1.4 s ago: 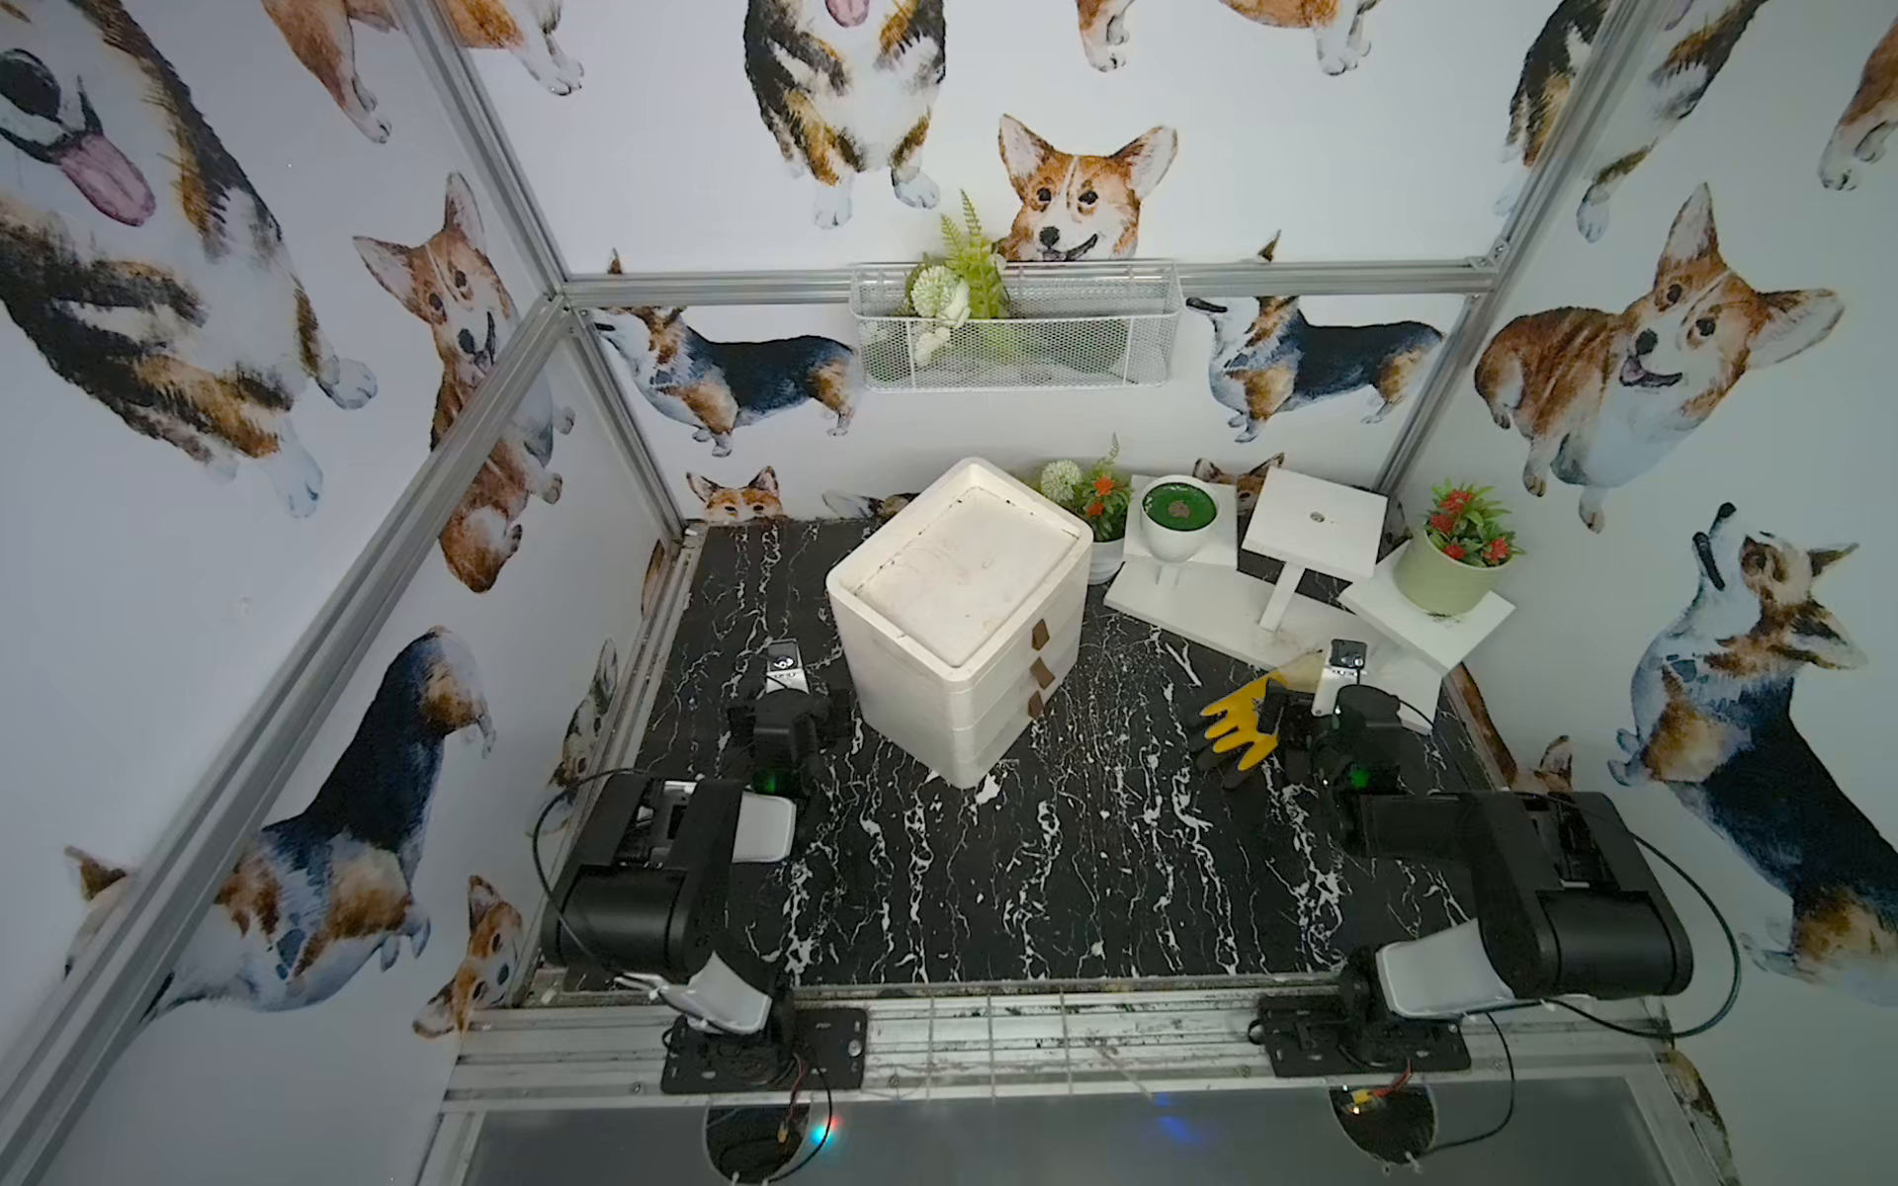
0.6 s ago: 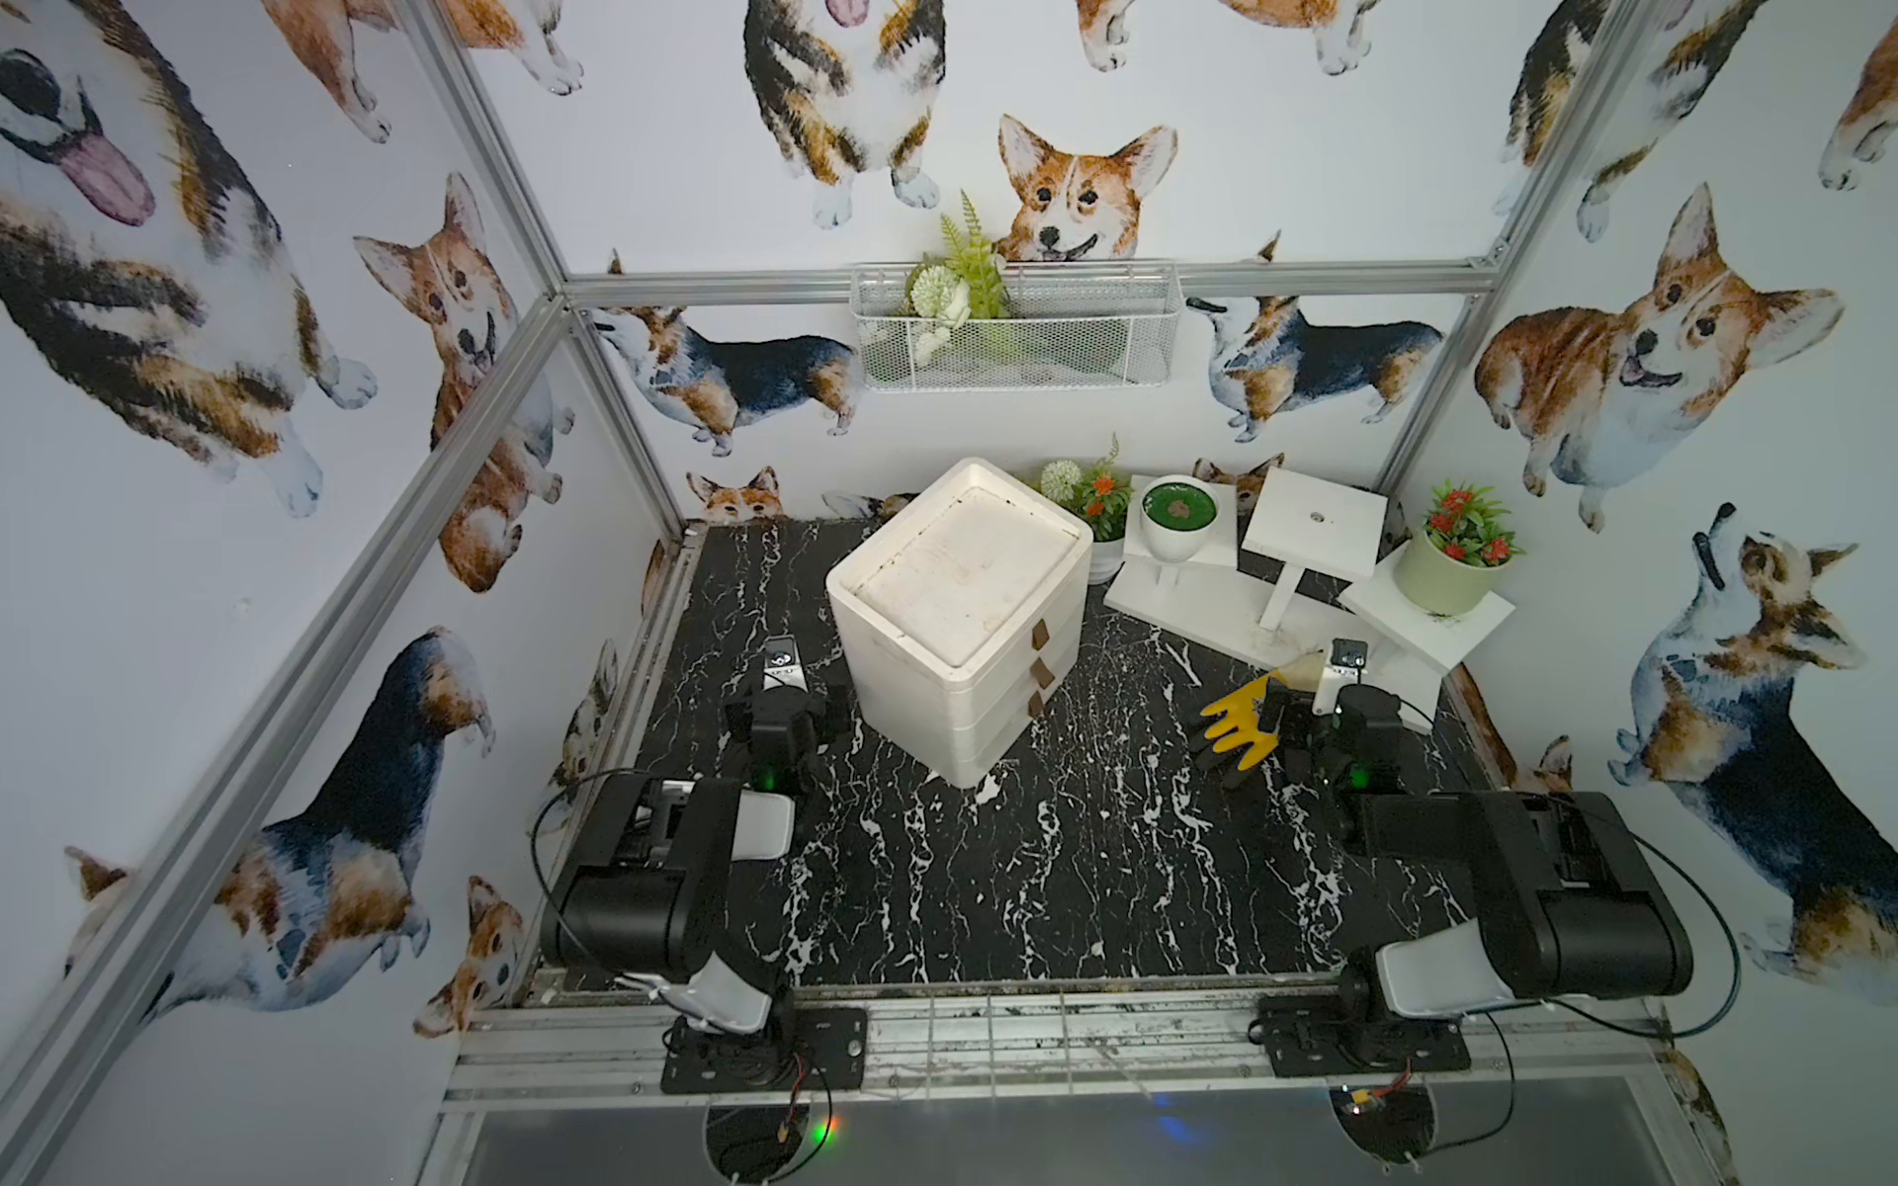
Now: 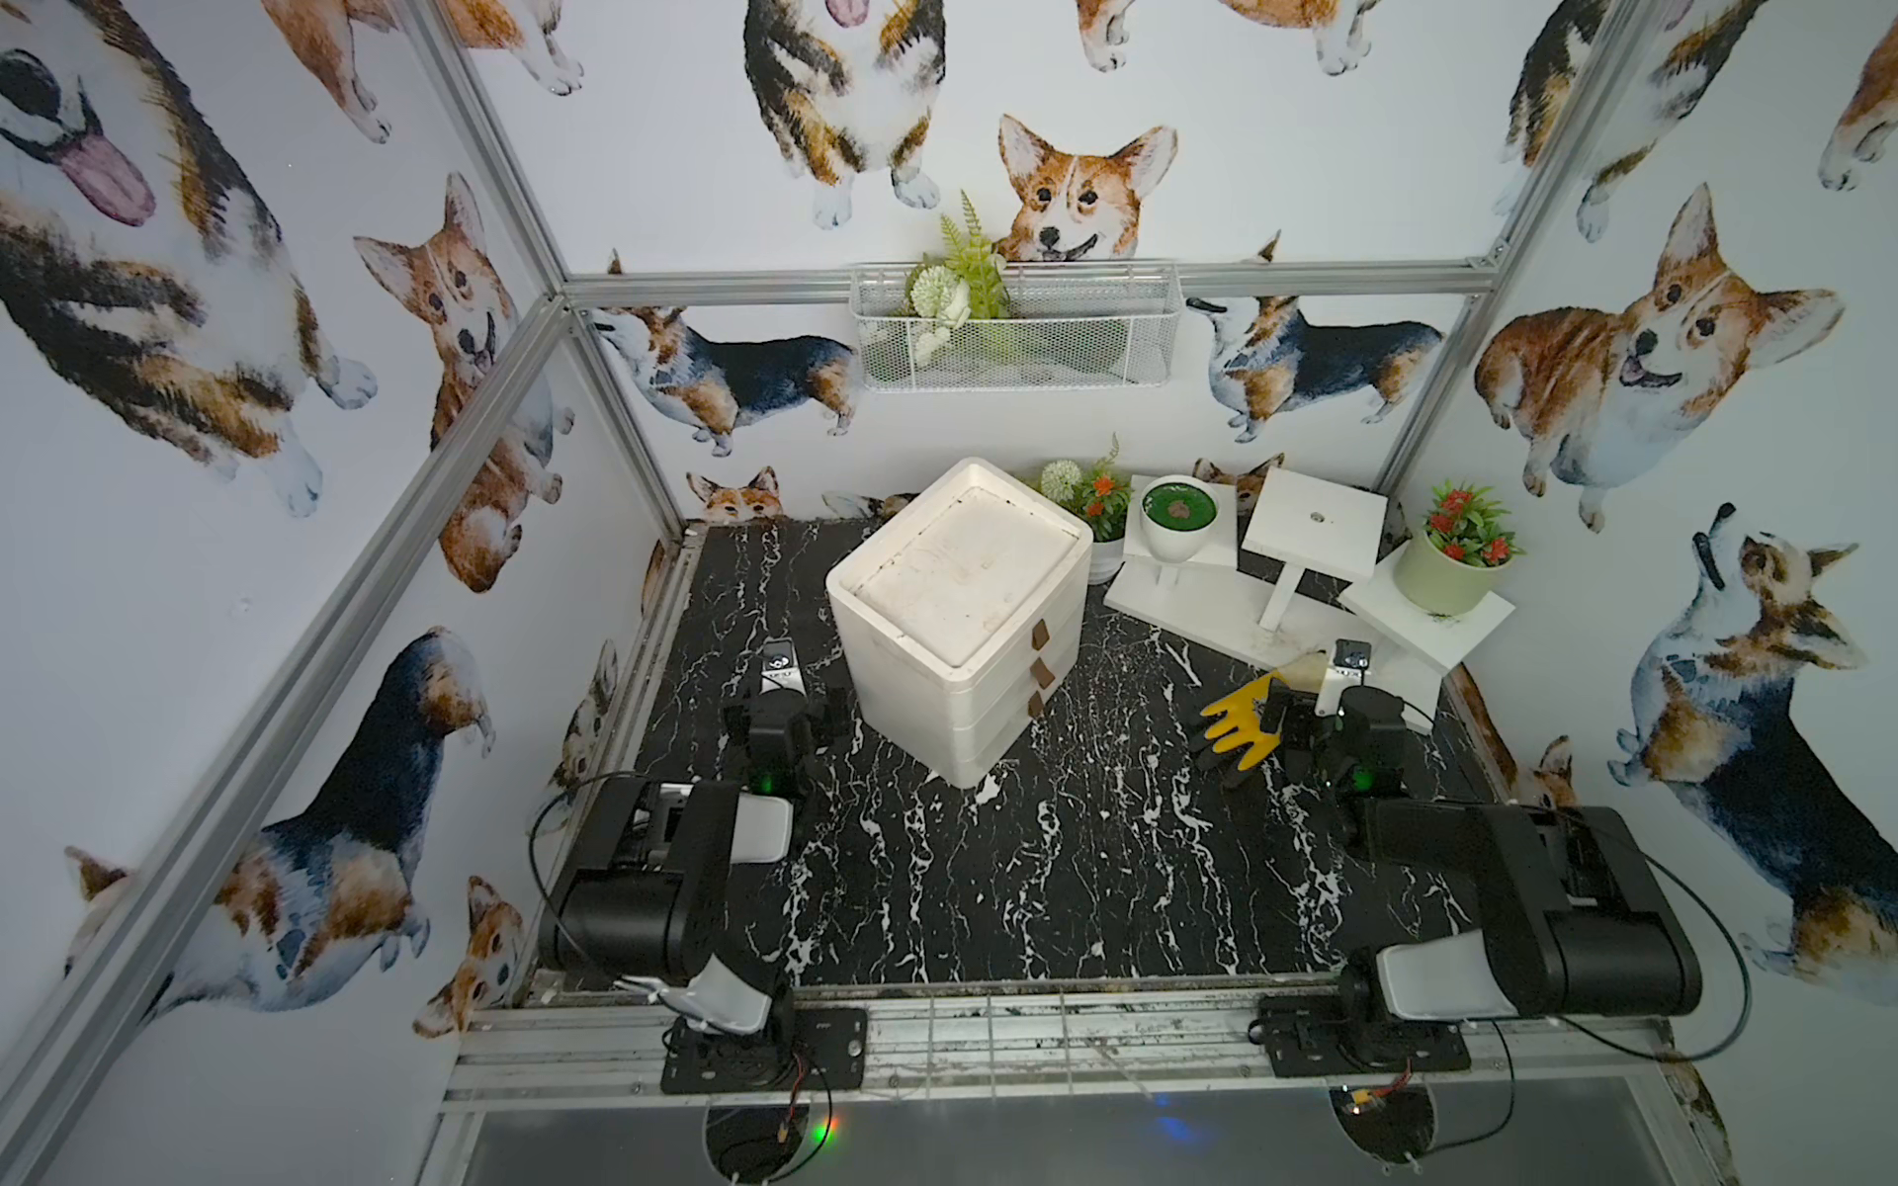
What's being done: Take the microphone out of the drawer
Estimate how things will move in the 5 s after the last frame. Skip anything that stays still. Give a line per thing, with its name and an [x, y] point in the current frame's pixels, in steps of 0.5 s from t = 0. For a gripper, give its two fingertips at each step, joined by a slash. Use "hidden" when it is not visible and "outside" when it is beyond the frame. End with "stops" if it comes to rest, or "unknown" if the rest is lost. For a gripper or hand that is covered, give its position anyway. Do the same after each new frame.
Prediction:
white drawer cabinet: [961, 620] [961, 620] [961, 620] [961, 620] [961, 620] [967, 617] [957, 623] [919, 640] [910, 643] stops
white drawer with brown pull: [964, 587] [964, 587] [964, 587] [964, 587] [964, 587] [971, 584] [963, 588] [925, 609] stops
white drawer with brown pull: [964, 629] [964, 629] [964, 629] [964, 629] [964, 629] [970, 626] [962, 630] [925, 648] stops
robot's left gripper: [749, 687]/[823, 677] [677, 669]/[761, 639] [706, 544]/[800, 534] [829, 499]/[897, 500] [866, 536]/[925, 548] [877, 545]/[897, 550] [863, 583]/[876, 587] [810, 623]/[824, 627] stops
robot's right gripper: [1275, 680]/[1347, 691] [1357, 627]/[1416, 668] [1227, 679]/[1276, 710] [1158, 703]/[1213, 727] [1159, 712]/[1213, 736] [1160, 713]/[1214, 737] [1122, 704]/[1155, 724] [1058, 640]/[1072, 657] [1011, 632]/[1023, 648] [995, 616]/[1000, 627] [1006, 620]/[1007, 621]

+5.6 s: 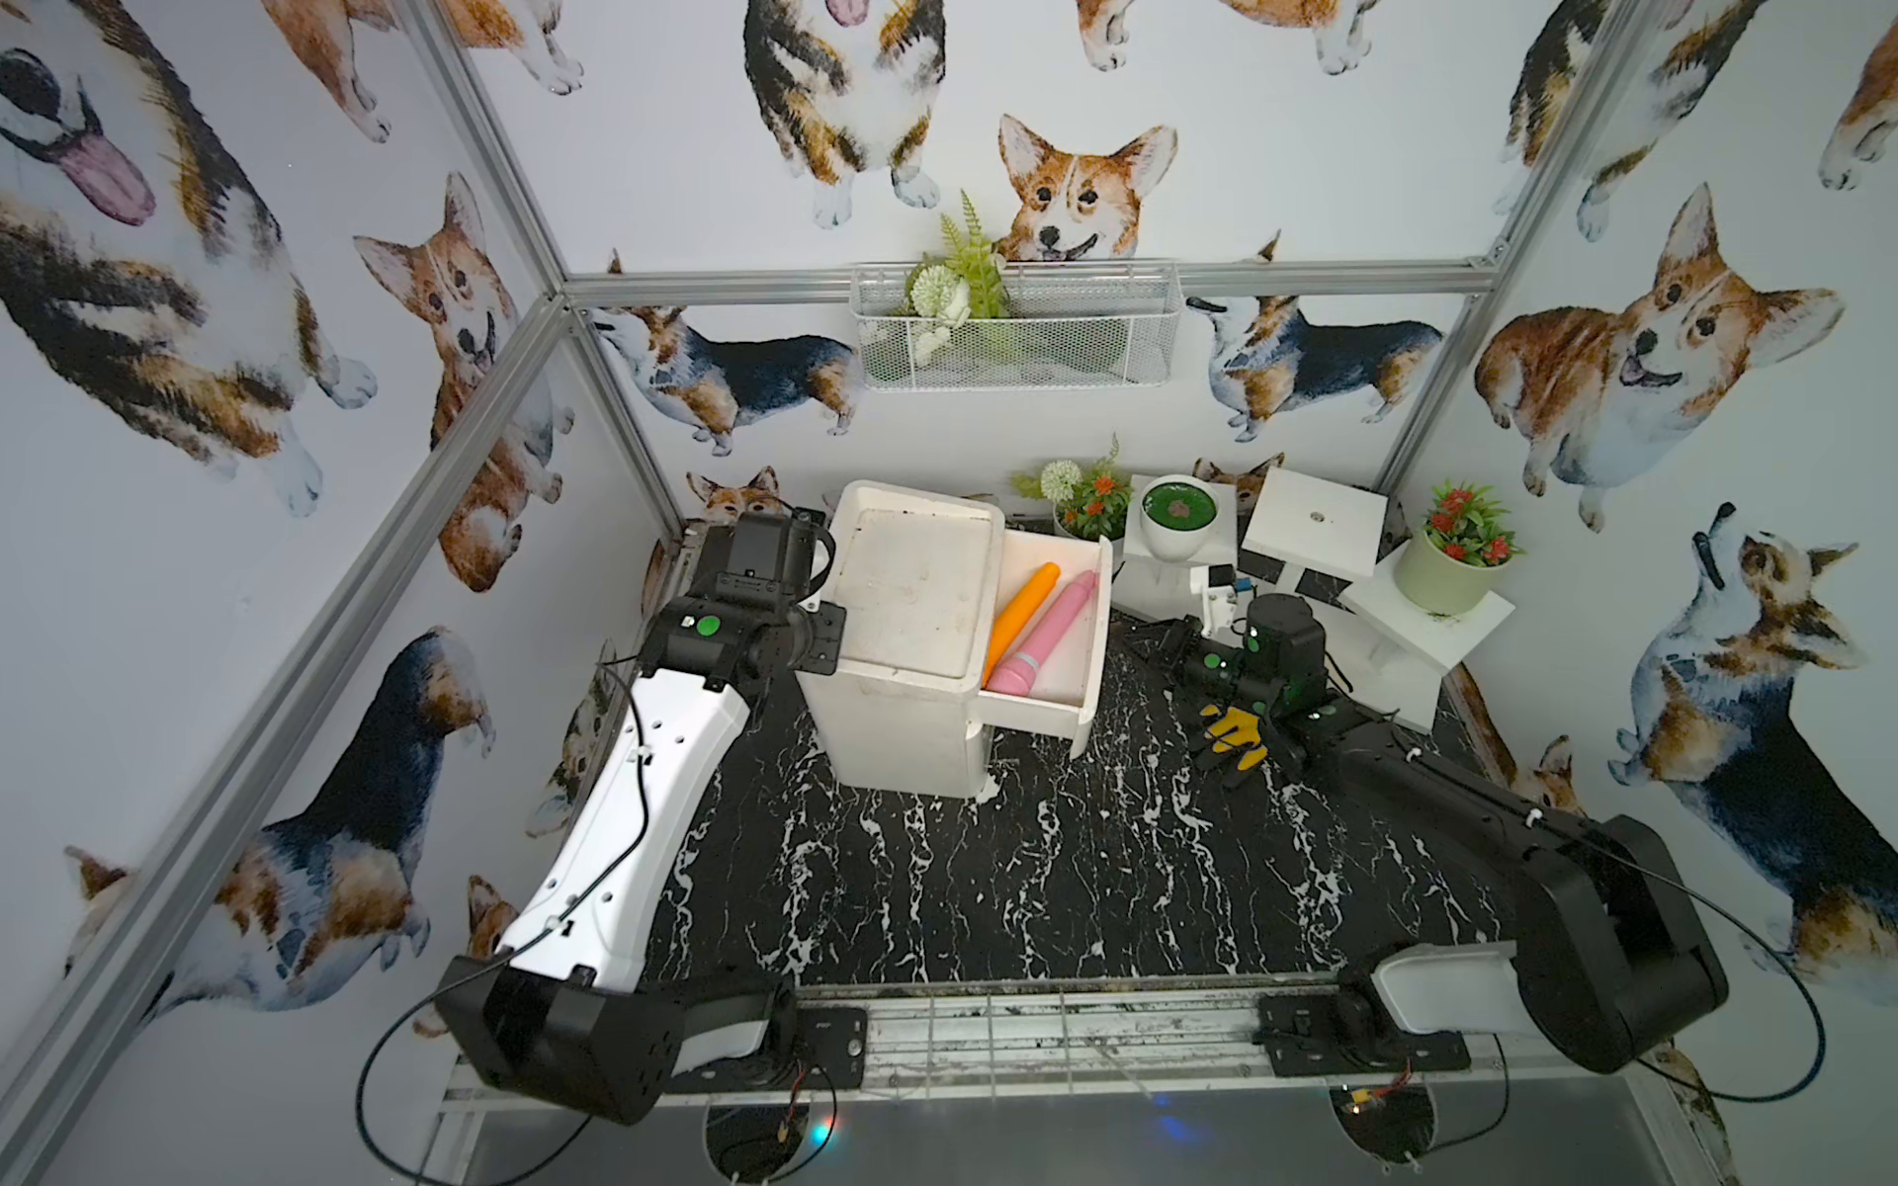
pink microphone: [1044, 635] [1056, 645] [1062, 649] [1062, 649] [1062, 649] [1062, 649] [1062, 646] [1064, 626] [1090, 598] [1181, 632] [1247, 748]
robot's left gripper: [797, 624]/[813, 627] [793, 622]/[827, 629] [748, 618]/[841, 627] [760, 625]/[850, 630] [760, 621]/[850, 627] [755, 622]/[847, 628] [752, 626]/[843, 632] [749, 627]/[841, 632] [744, 606]/[839, 611] [761, 626]/[854, 627] [778, 652]/[865, 641]
robot's right gripper: [1115, 634]/[1116, 635] [1143, 628]/[1161, 643] [1113, 594]/[1149, 611] [1066, 639]/[1104, 650] [1048, 645]/[1083, 659] [1041, 653]/[1077, 670] [1043, 663]/[1068, 676] [1039, 631]/[1065, 643] [1063, 587]/[1092, 596] [1185, 631]/[1214, 639] [1229, 756]/[1255, 765]

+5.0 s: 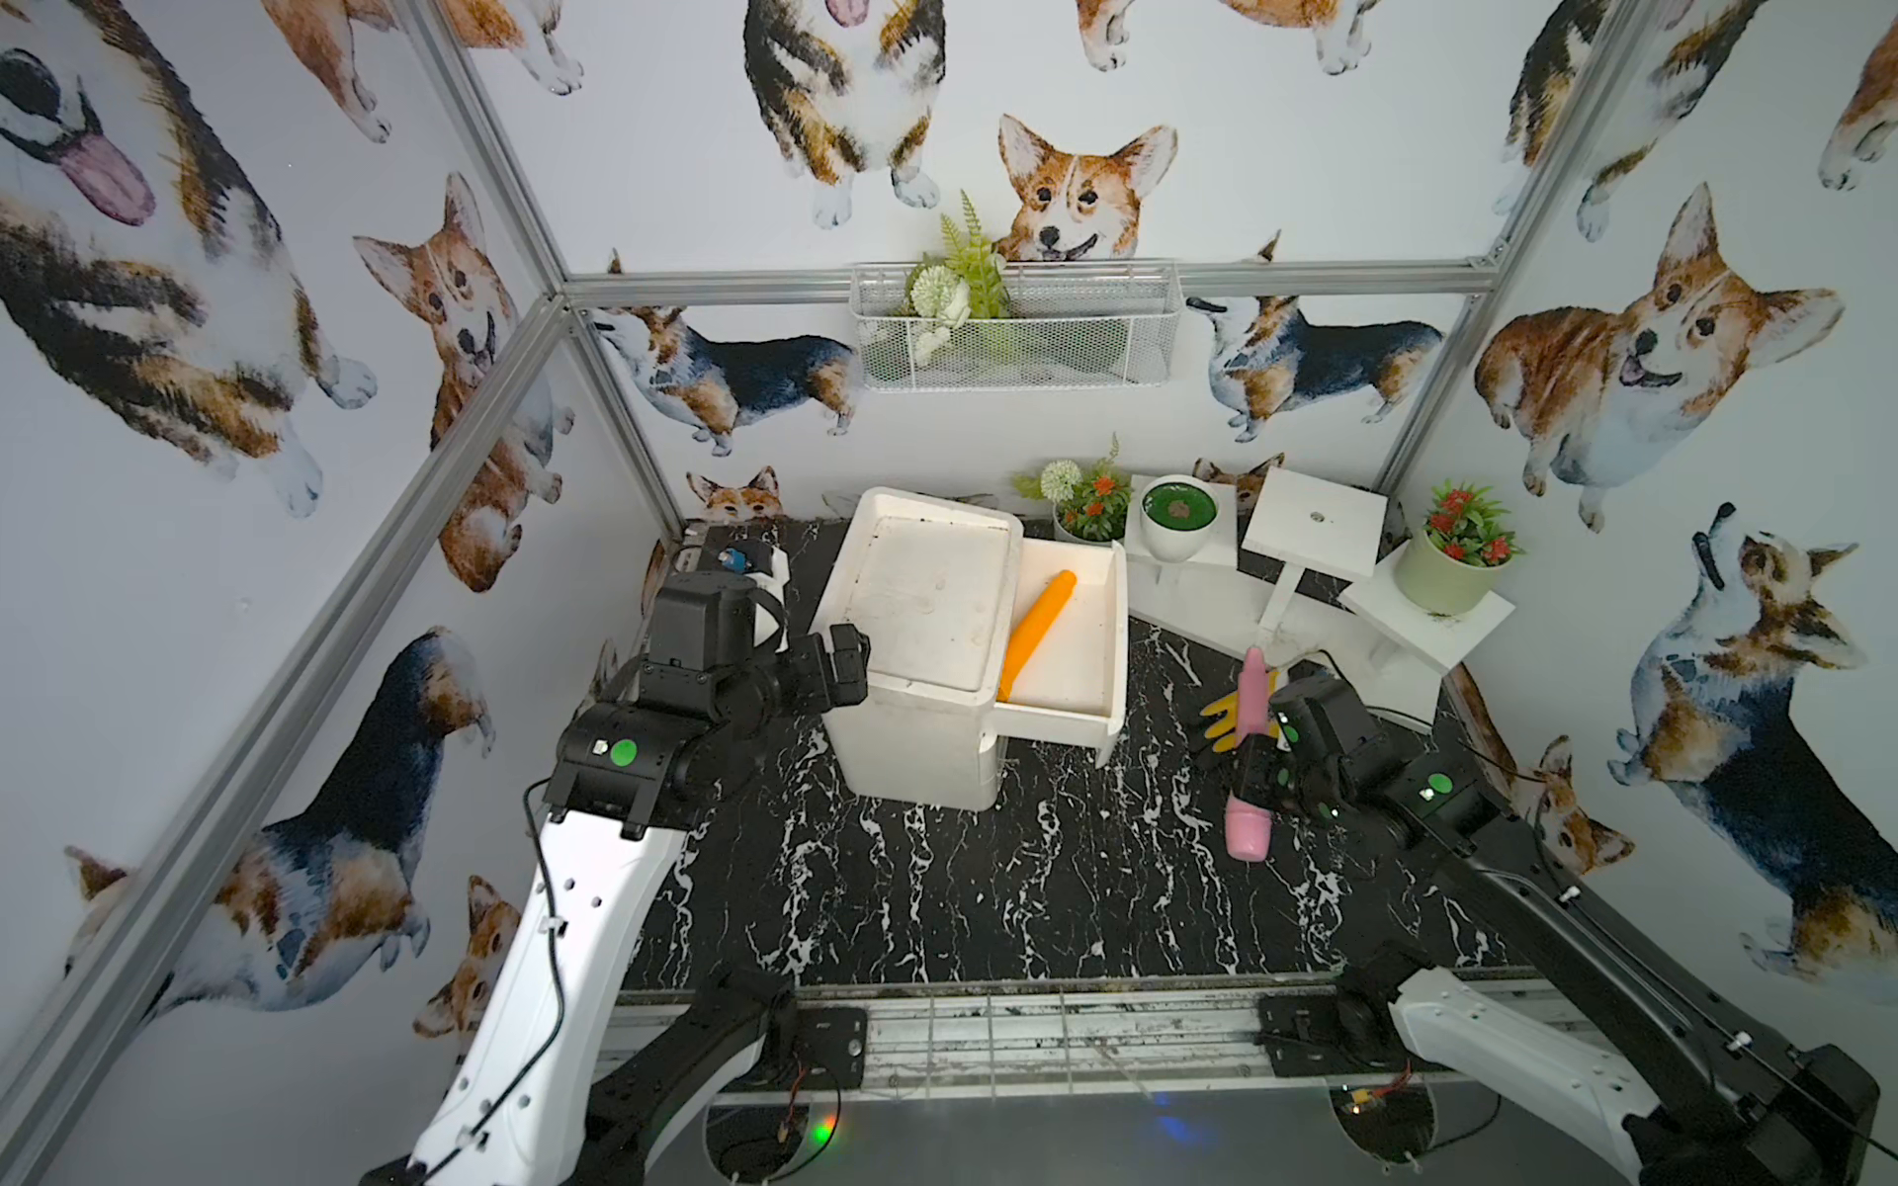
pink microphone: [1252, 756] [1192, 778] [1175, 782] stops
robot's left gripper: [778, 653]/[865, 641] [776, 669]/[863, 652] [775, 675]/[861, 657] [774, 678]/[861, 659] [775, 679]/[861, 661] [771, 614]/[861, 604] [775, 550]/[863, 553] [814, 583]/[869, 588] [829, 608]/[856, 610] stops
robot's right gripper: [1226, 764]/[1252, 772] [1167, 792]/[1190, 798] [1149, 781]/[1173, 784] [1156, 793]/[1182, 796] [1147, 799]/[1185, 803] [1143, 773]/[1190, 783] [1185, 681]/[1232, 701] [1123, 614]/[1163, 637] [1057, 601]/[1091, 624] [1018, 603]/[1049, 629] [1019, 616]/[1050, 642]

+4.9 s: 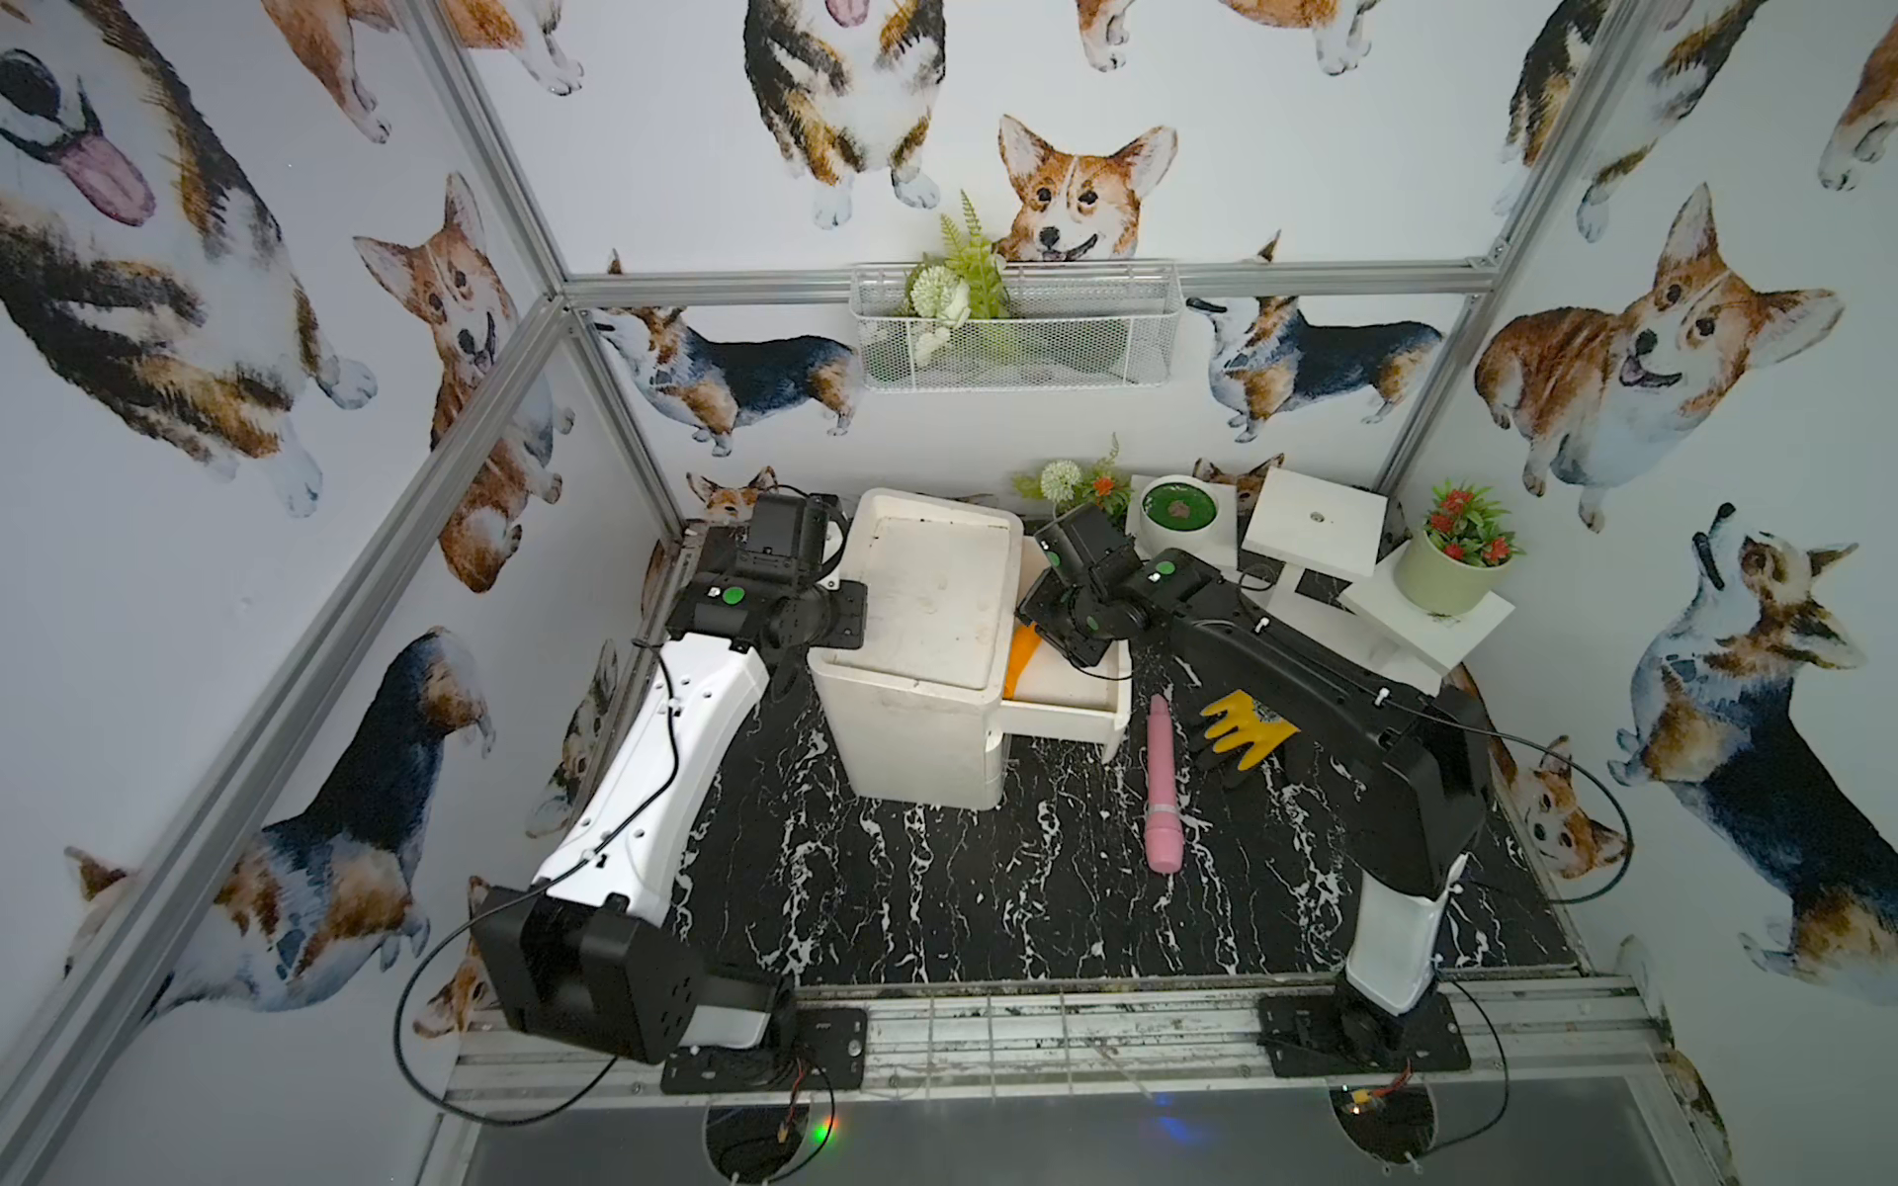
orange microphone: [1029, 635] [1029, 635] [1026, 629] [1087, 600] [1221, 620] [1257, 734] [1223, 769] [1206, 779] [1200, 781] stops
robot's left gripper: [836, 608]/[848, 609] [833, 609]/[845, 610] [832, 610]/[845, 611] [831, 610]/[844, 611] [825, 616]/[837, 617] [816, 617]/[829, 618] [799, 621]/[825, 623] stops
robot's right gripper: [1018, 612]/[1049, 638] [1020, 618]/[1042, 637] [1024, 594]/[1043, 607] [1070, 547]/[1094, 557] [1224, 588]/[1252, 596] [1238, 715]/[1264, 720] [1203, 751]/[1228, 755] [1186, 753]/[1210, 757] [1179, 753]/[1202, 757] [1181, 763]/[1204, 766] [1173, 772]/[1202, 776]

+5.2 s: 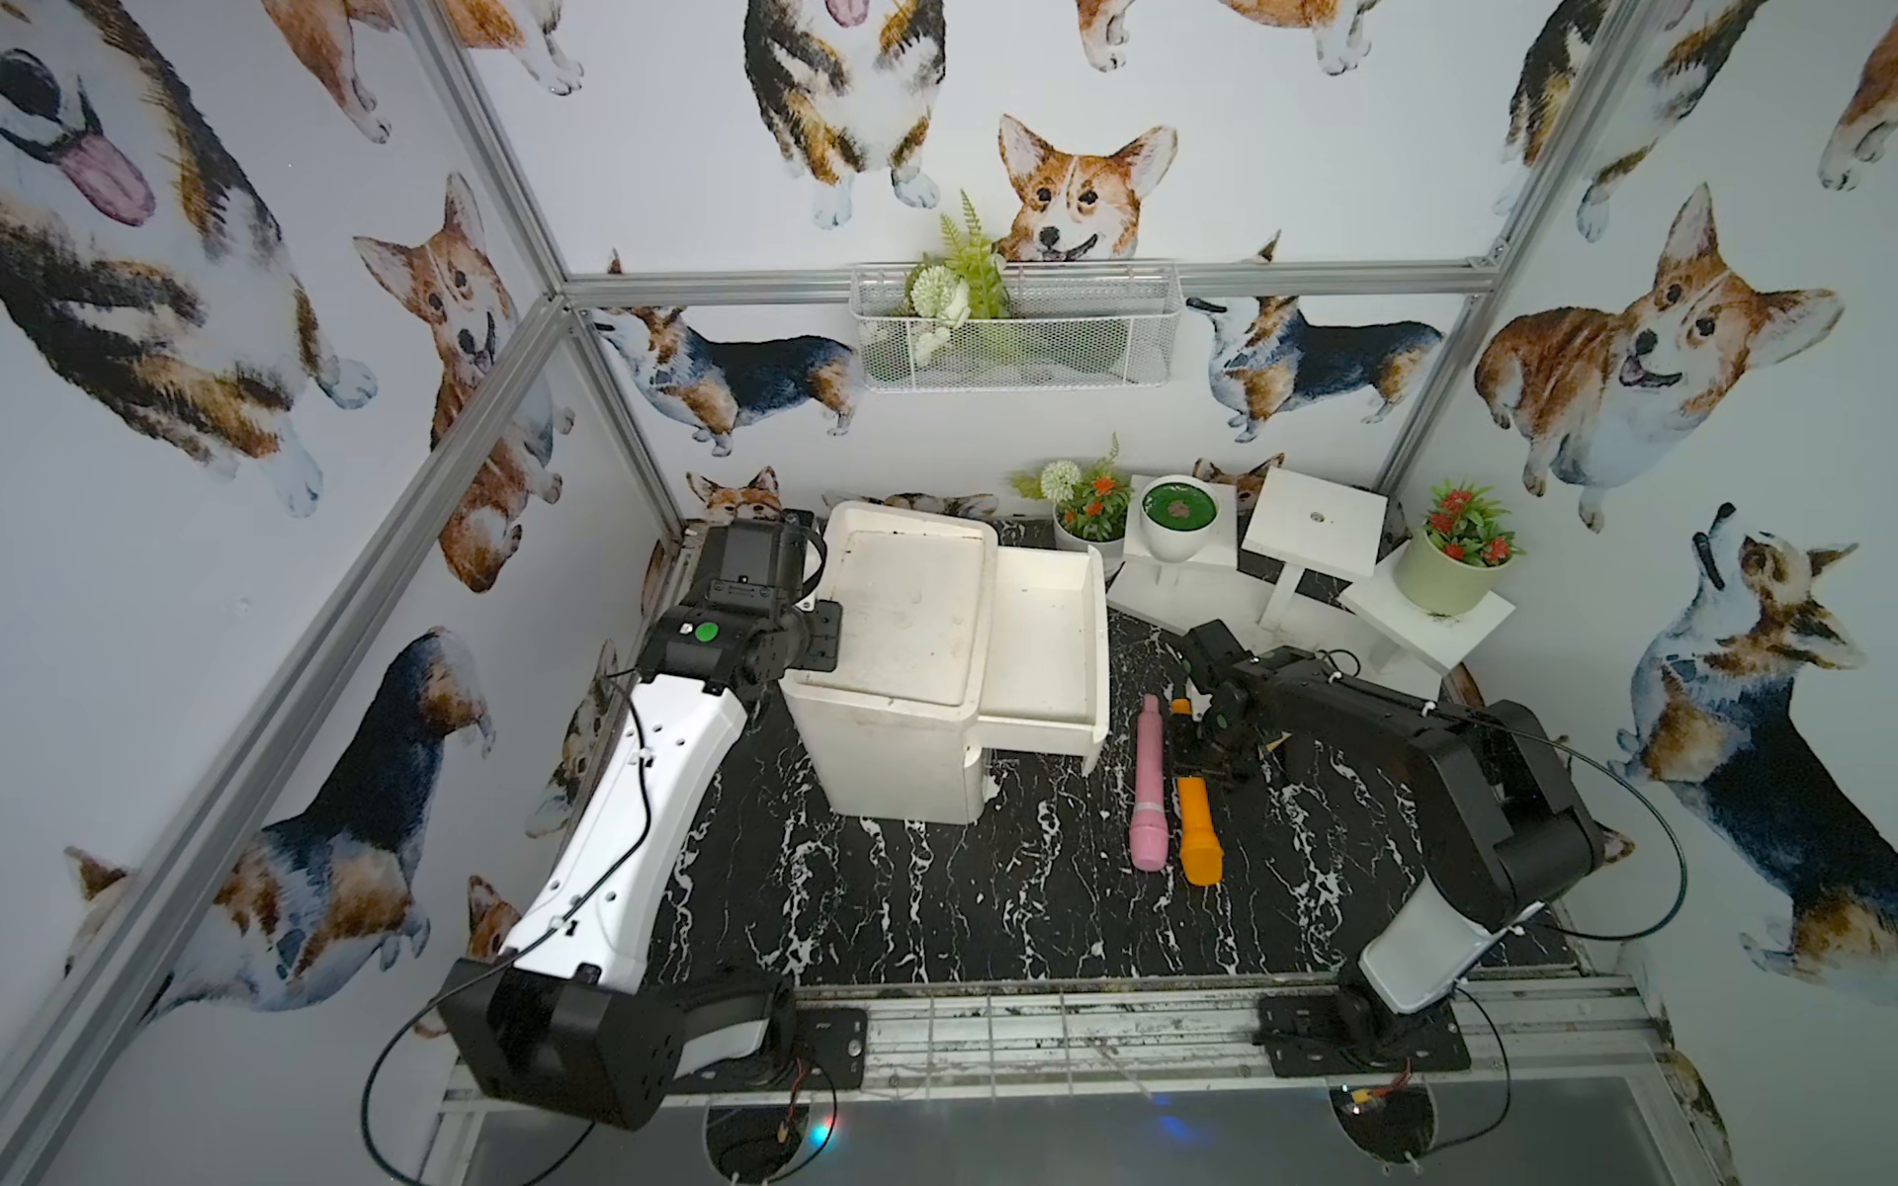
white drawer with brown pull: [1020, 649] [1020, 649] [1019, 649] [1016, 649] [1005, 649] [970, 640] [961, 635] [934, 623] [902, 614] stops
robot's right gripper: [1171, 772]/[1204, 777] [1171, 739]/[1207, 745] [1190, 693]/[1195, 695] [1132, 647]/[1132, 648] [1094, 647]/[1095, 647] [1049, 637]/[1050, 638] [1049, 624]/[1050, 624] [1025, 631]/[1026, 631] [988, 634]/[989, 635] [1068, 631]/[1079, 639] [1036, 655]/[1050, 671]

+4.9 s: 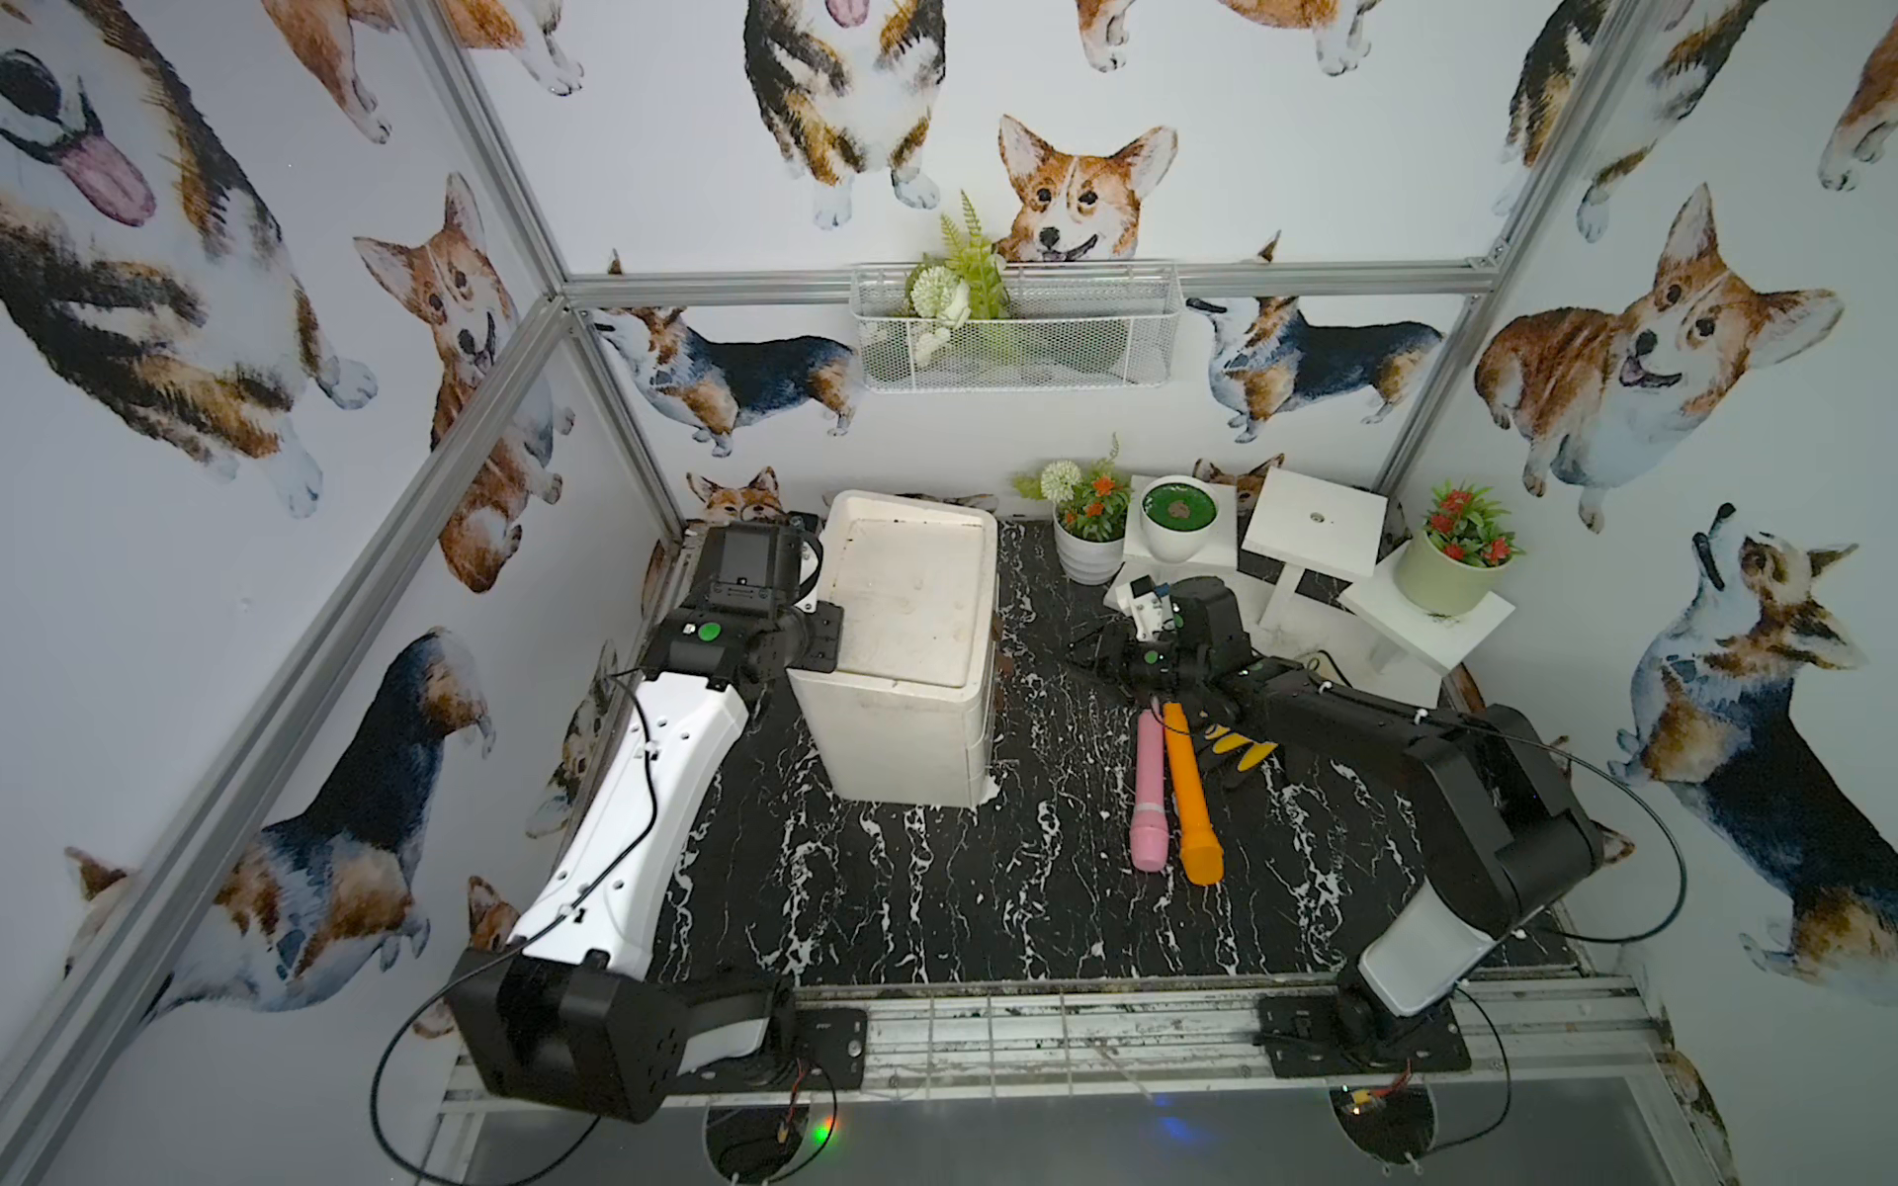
white drawer with brown pull: [907, 652] [907, 652] [907, 652] [919, 655] [964, 665] [1008, 677] stops
gold microphone: hidden hidden hidden hidden [999, 667] [1030, 677] stops
blue microphone: hidden hidden hidden hidden [973, 658] [1004, 668] stops
robot's right gripper: [1055, 655]/[1069, 671] [1002, 643]/[1013, 661] [997, 646]/[1000, 652] [1008, 651]/[1008, 652] [1060, 646]/[1060, 647] [1106, 658]/[1107, 659] [1128, 659]/[1138, 673] [1120, 618]/[1146, 639] [1034, 644]/[1067, 659] [1023, 675]/[1054, 689] [1012, 688]/[1043, 702]

